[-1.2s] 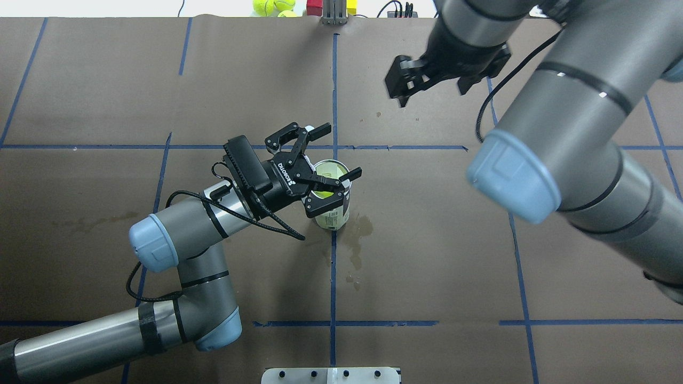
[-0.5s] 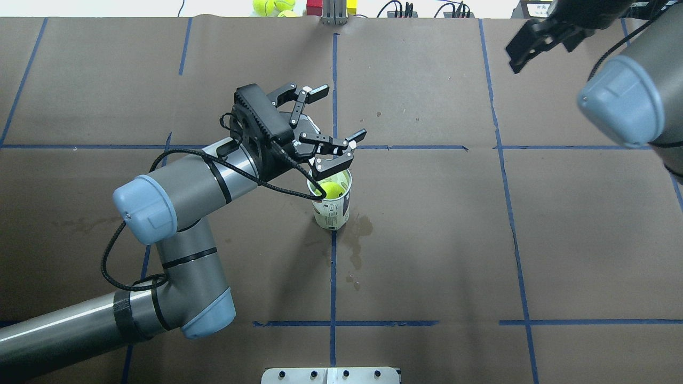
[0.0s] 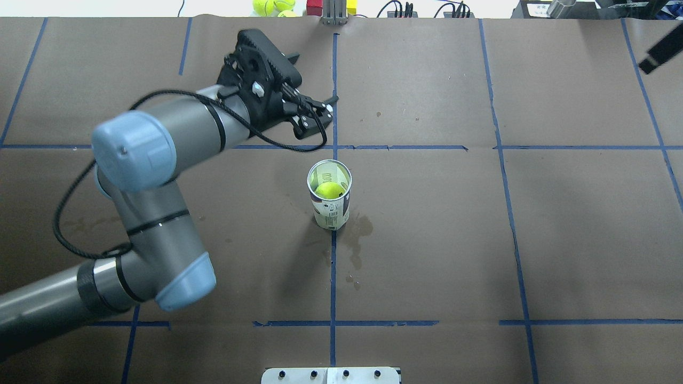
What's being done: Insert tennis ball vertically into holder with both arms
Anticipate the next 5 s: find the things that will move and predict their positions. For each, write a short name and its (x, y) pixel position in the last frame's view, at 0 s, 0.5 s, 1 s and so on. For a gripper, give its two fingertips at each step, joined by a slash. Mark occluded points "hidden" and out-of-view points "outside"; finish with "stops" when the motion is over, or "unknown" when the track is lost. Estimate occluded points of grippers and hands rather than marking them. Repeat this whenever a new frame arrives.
robot's left gripper: (300, 60)/(335, 100) (243, 32)/(274, 73) (163, 4)/(191, 50) outside/(88, 30) outside outside outside outside stops
robot's right gripper: (641, 69)/(682, 43) outside outside outside outside outside outside outside outside outside outside

